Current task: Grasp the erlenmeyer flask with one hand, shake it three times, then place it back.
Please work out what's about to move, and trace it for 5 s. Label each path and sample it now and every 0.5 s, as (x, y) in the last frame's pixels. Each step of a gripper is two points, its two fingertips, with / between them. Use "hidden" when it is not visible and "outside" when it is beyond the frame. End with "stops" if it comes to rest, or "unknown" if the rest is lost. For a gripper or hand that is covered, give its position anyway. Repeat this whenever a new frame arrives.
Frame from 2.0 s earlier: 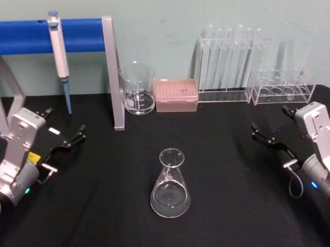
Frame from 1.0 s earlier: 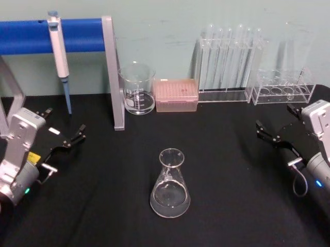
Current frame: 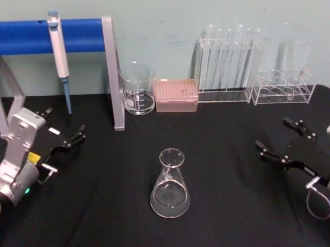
robot's right gripper: (260, 144)/(287, 122) (234, 159)/(255, 131) (211, 175)/(226, 142) (193, 181)/(206, 147) (181, 177)/(193, 145) (171, 177)/(182, 145) (166, 178)/(177, 146) (164, 180)/(174, 148) stops

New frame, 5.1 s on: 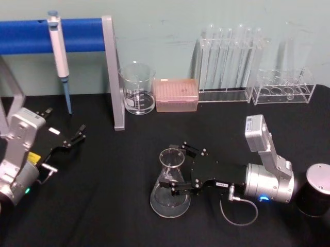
glass erlenmeyer flask: (170, 185) (170, 185) (171, 184) (172, 180) (180, 155) (192, 123) (193, 112) (167, 126) (148, 137) (181, 116) (230, 104)
robot's right gripper: (162, 180)/(172, 149) (163, 176)/(170, 153) (164, 171)/(169, 157) (165, 170)/(170, 156) (177, 138)/(184, 125) (192, 100)/(201, 89) (195, 92)/(205, 81) (159, 113)/(167, 99) (139, 123)/(146, 108) (188, 93)/(199, 81) (240, 82)/(252, 73)

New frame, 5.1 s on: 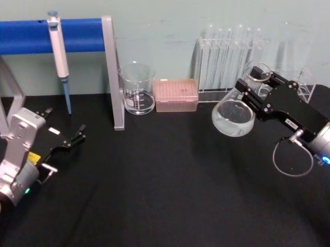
glass erlenmeyer flask: (240, 102) (200, 115) (161, 130) (181, 122) (229, 104) (240, 104) (196, 117) (173, 126) (168, 128) (168, 131) (169, 140)
robot's right gripper: (241, 82)/(254, 73) (196, 97)/(206, 85) (150, 117)/(158, 102) (177, 100)/(187, 87) (246, 83)/(259, 73) (244, 84)/(257, 74) (189, 98)/(198, 86) (167, 108)/(176, 95) (165, 110)/(174, 97) (165, 112)/(174, 99) (165, 122)/(173, 110)

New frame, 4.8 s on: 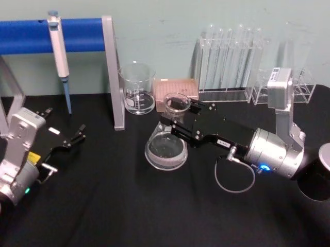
glass erlenmeyer flask: (168, 134) (170, 148) (171, 158) (172, 165) (172, 169) (172, 172) stops
robot's right gripper: (165, 117)/(173, 104) (165, 131)/(173, 119) (166, 142)/(173, 130) (166, 150)/(173, 138) (165, 154)/(172, 142) (165, 156)/(172, 145) (165, 157)/(171, 145) (165, 157)/(171, 146) (165, 160)/(172, 147) (162, 166)/(176, 140) (161, 165)/(176, 140)

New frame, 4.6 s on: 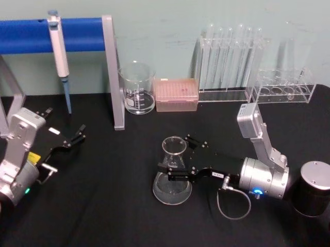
robot's right gripper: (161, 166)/(176, 140) (161, 165)/(176, 139) (166, 167)/(180, 141) (192, 179)/(207, 154) (221, 139)/(244, 122) (235, 107)/(263, 97) (237, 124)/(266, 115) (232, 132)/(259, 123) stops

